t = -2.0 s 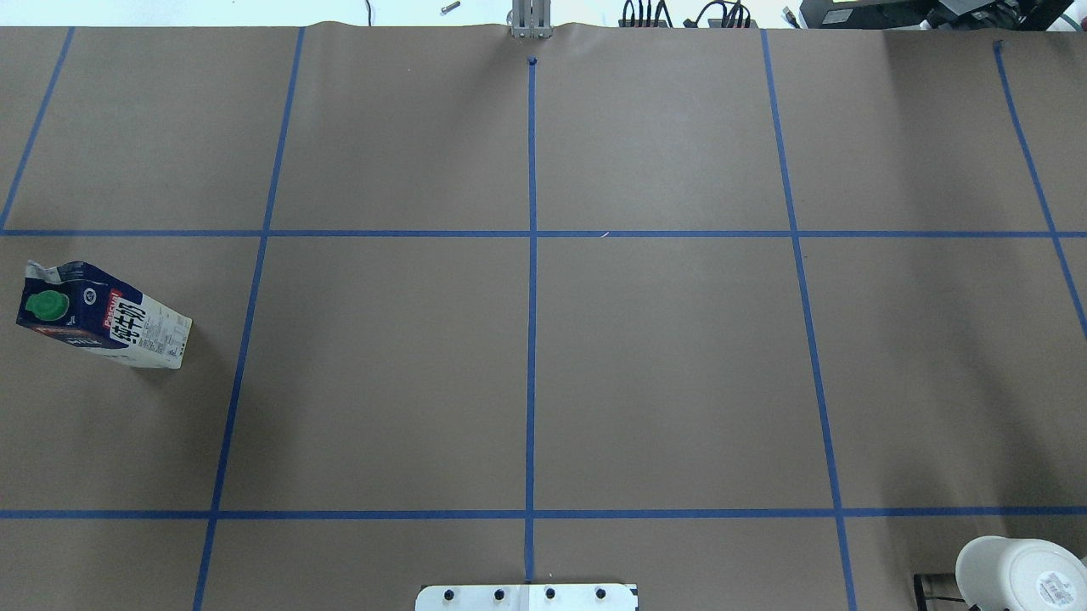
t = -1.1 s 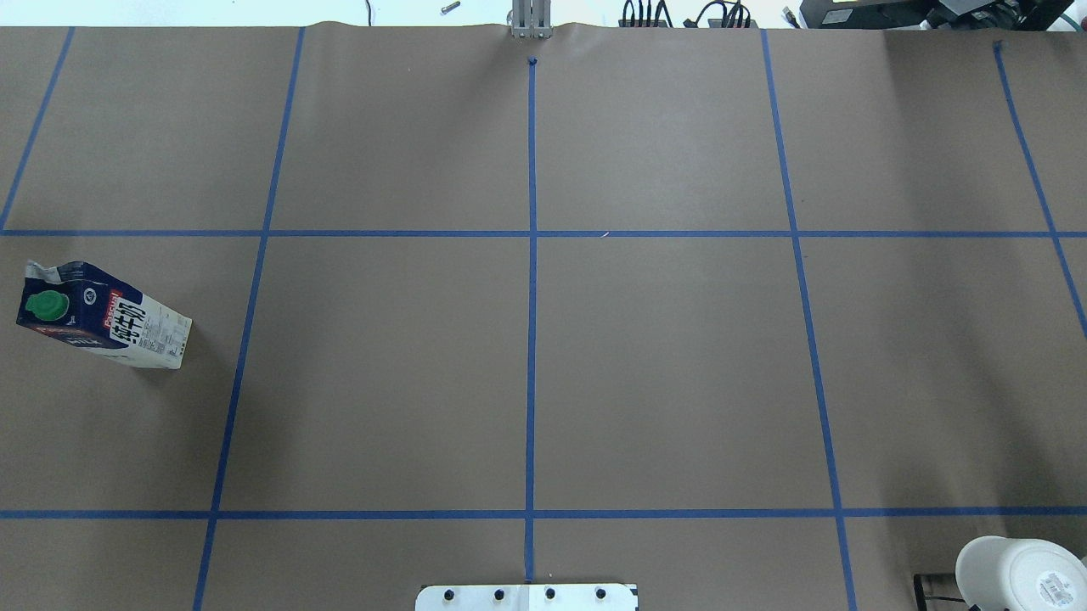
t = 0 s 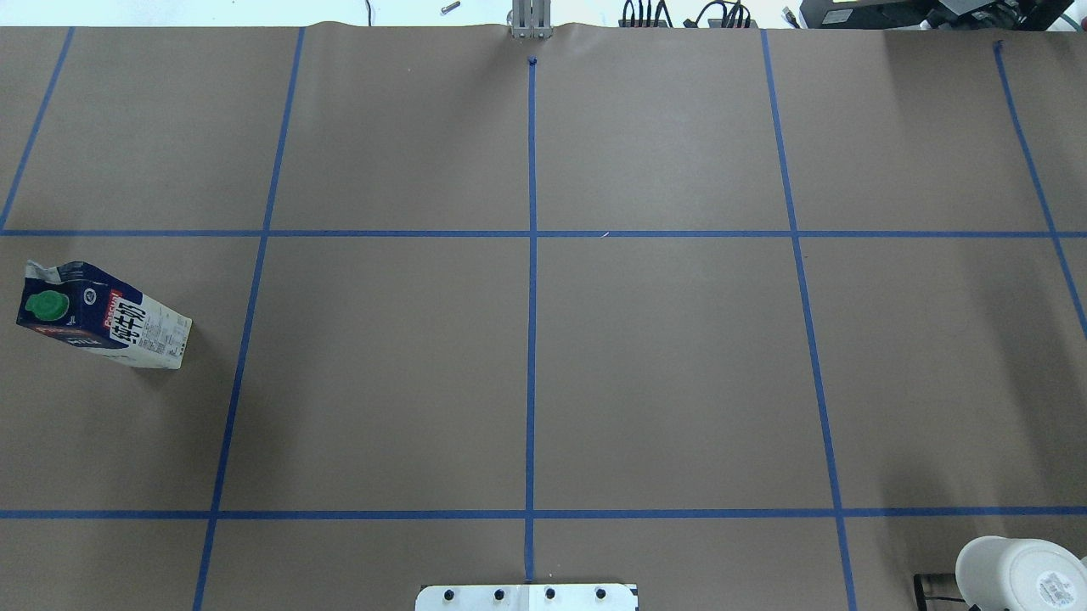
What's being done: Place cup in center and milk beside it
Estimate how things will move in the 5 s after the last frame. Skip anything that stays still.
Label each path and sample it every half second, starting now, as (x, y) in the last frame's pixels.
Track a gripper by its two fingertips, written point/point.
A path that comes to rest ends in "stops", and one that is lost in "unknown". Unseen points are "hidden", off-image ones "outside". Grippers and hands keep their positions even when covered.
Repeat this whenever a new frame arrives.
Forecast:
white mug: hidden hidden hidden hidden hidden hidden hidden hidden hidden (927, 204) (670, 209)
robot's right gripper: outside outside outside outside outside outside outside outside outside (966, 190)/(969, 189) (702, 197)/(705, 196)

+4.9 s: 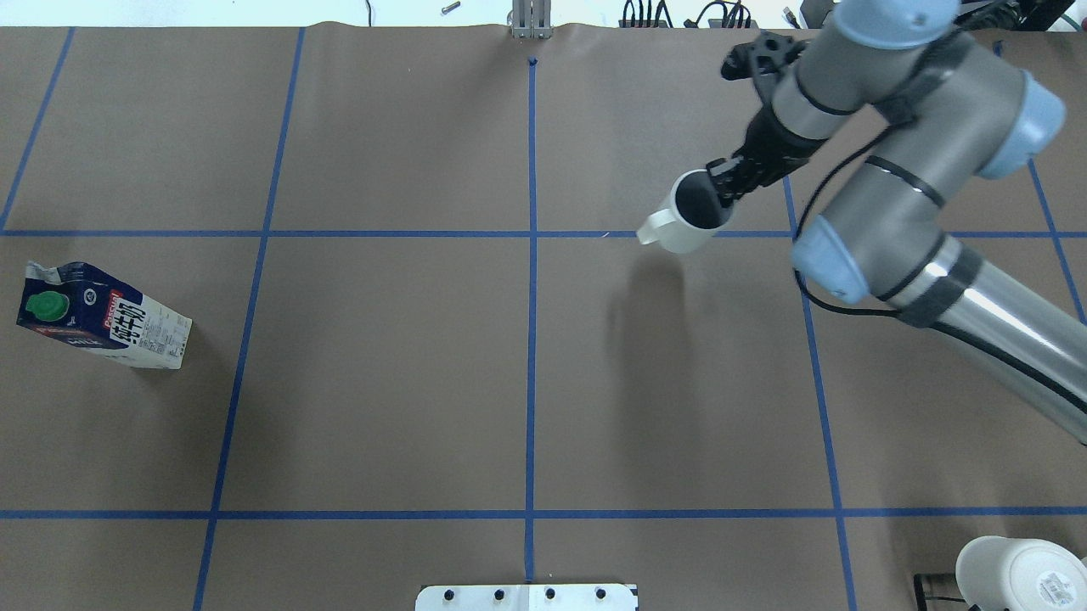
white mug: (688, 212) (579, 194) (543, 199) (537, 200) (531, 202) stops
robot's left gripper: outside outside outside outside outside outside outside/(21, 230) outside/(81, 260) (17, 273)/(97, 269) (21, 275)/(101, 272) (30, 274)/(107, 272)
robot's right gripper: (731, 199)/(734, 198) (614, 180)/(617, 179) (579, 183)/(582, 182) (568, 188)/(571, 187) (544, 191)/(565, 185) (537, 152)/(596, 138) (712, 158)/(779, 150) (825, 191)/(895, 185) (851, 204)/(922, 199) stops

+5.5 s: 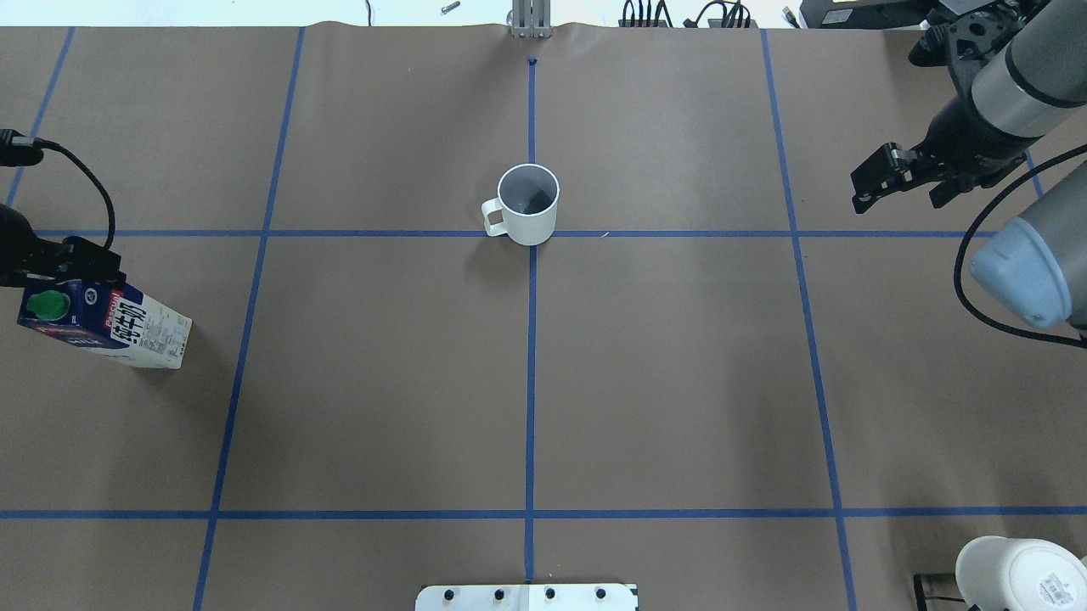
blue and white milk carton: (105, 316) (105, 316) (108, 316) (130, 303) (232, 231) (303, 204) (375, 177) (447, 150) stops
robot's left gripper: (45, 284)/(119, 283) (46, 301)/(118, 302) (51, 304)/(114, 304) (79, 289)/(126, 289) (192, 203)/(241, 201) (356, 121)/(403, 117) (408, 119)/(452, 117) (419, 127)/(463, 126) (411, 119)/(476, 117) (324, 86)/(394, 84) (60, 87)/(137, 103)
robot's right gripper: (859, 207)/(931, 201) (860, 208)/(932, 203) (862, 208)/(934, 202) (909, 209)/(983, 207) (1008, 232)/outside (1025, 238)/outside (1026, 238)/outside (1026, 239)/outside (1024, 238)/outside (1024, 234)/outside (1033, 225)/outside

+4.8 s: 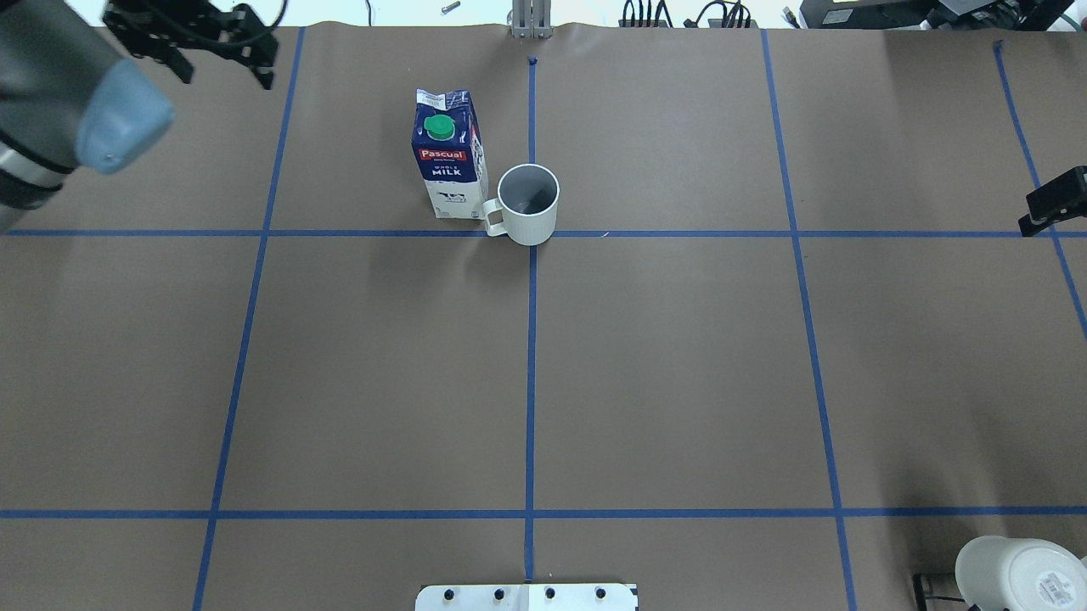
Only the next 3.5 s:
robot's left gripper: (188, 78)/(262, 85) outside outside outside outside outside outside outside
robot's right gripper: (1027, 229)/outside (1039, 220)/outside (1064, 217)/outside outside (1077, 224)/outside (1045, 228)/outside (1044, 232)/outside (1038, 237)/outside

